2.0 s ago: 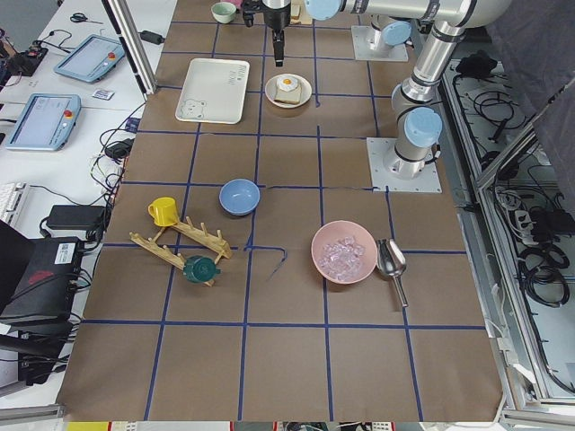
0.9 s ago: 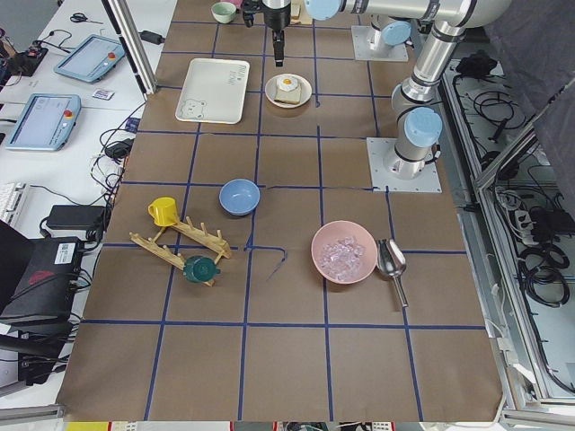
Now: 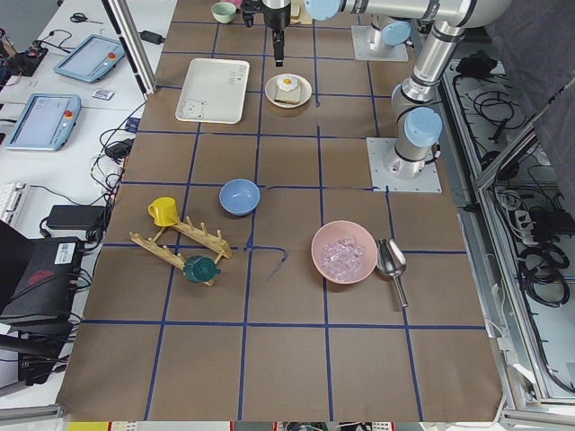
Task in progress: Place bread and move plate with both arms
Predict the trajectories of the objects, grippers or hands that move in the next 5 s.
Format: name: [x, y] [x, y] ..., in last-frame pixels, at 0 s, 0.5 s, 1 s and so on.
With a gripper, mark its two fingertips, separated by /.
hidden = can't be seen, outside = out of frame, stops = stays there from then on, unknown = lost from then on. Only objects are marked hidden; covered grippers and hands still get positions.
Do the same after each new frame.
robot's right gripper: outside outside outside outside outside outside [281, 1]/outside [282, 7]/[283, 2] [283, 11]/[284, 7] [285, 9]/[286, 8] [287, 4]/[287, 3]

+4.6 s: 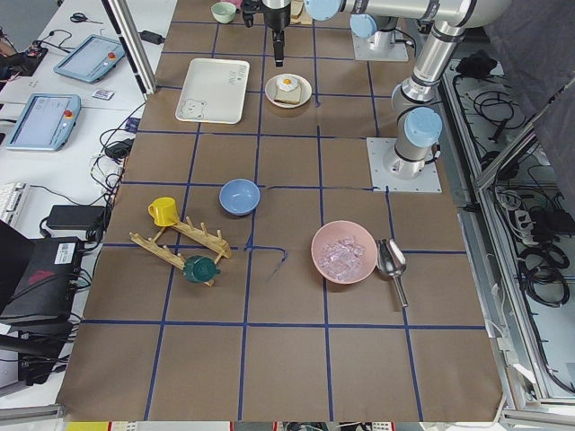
plain bread slice: [292, 6] hidden hidden hidden hidden [283, 74] [285, 76] [286, 79] [288, 82] stops
robot's right gripper: [286, 8]/[286, 7] [287, 2]/[287, 1] outside [273, 1]/[273, 1] [276, 35]/[276, 35] [280, 69]/[280, 69] [285, 80]/[285, 80] [284, 79]/[284, 79] [285, 77]/[285, 77] [289, 80]/[289, 80] [290, 82]/[290, 82]

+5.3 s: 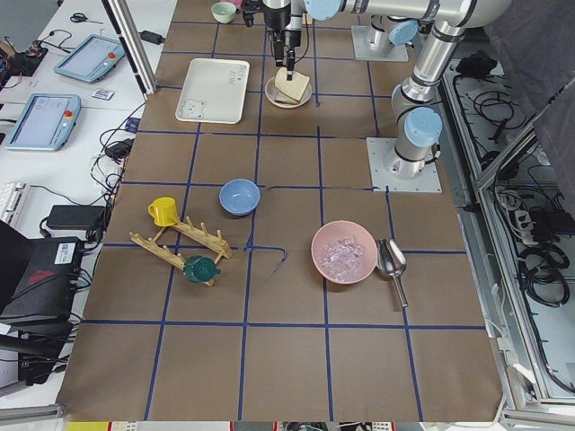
robot's left gripper: [280, 67]/[278, 48] [280, 67]/[278, 48] [280, 67]/[278, 48] [279, 68]/[278, 48] [278, 68]/[276, 48] [277, 68]/[276, 48] [282, 78]/[277, 60] [290, 93]/[283, 76] [297, 109]/[290, 93] [297, 115]/[292, 102] [296, 110]/[295, 107]
robot's right gripper: [288, 81]/[288, 81] [287, 81]/[286, 79] [281, 75]/[280, 70] [265, 57]/[265, 51] [259, 18]/[258, 8] outside outside outside stops

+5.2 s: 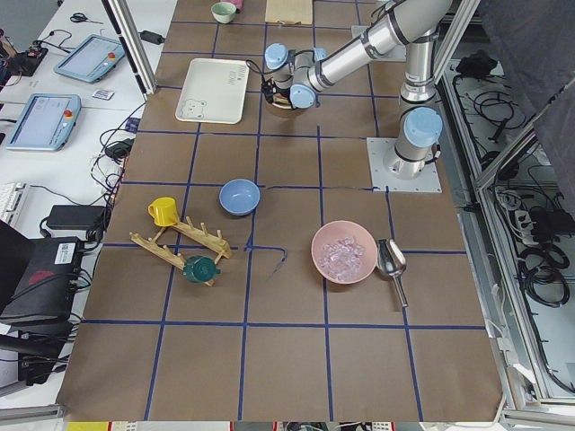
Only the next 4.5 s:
plain bread slice: [288, 86] [281, 78] [262, 74] [234, 72] [218, 76] [215, 83] stops
round cream plate: [288, 91] [282, 83] [263, 78] [235, 76] [219, 80] [217, 86] stops
bread slice with fried egg: [287, 90] [281, 82] [262, 78] [234, 76] [218, 80] [216, 86] stops
robot's left gripper: [295, 108]/[295, 108] [290, 98]/[290, 98] [267, 86]/[267, 85] [240, 88]/[240, 88] [226, 95]/[225, 95] [226, 101]/[226, 99] [230, 91]/[225, 75] [261, 69]/[253, 49] [296, 62]/[289, 44] [272, 66]/[270, 48]

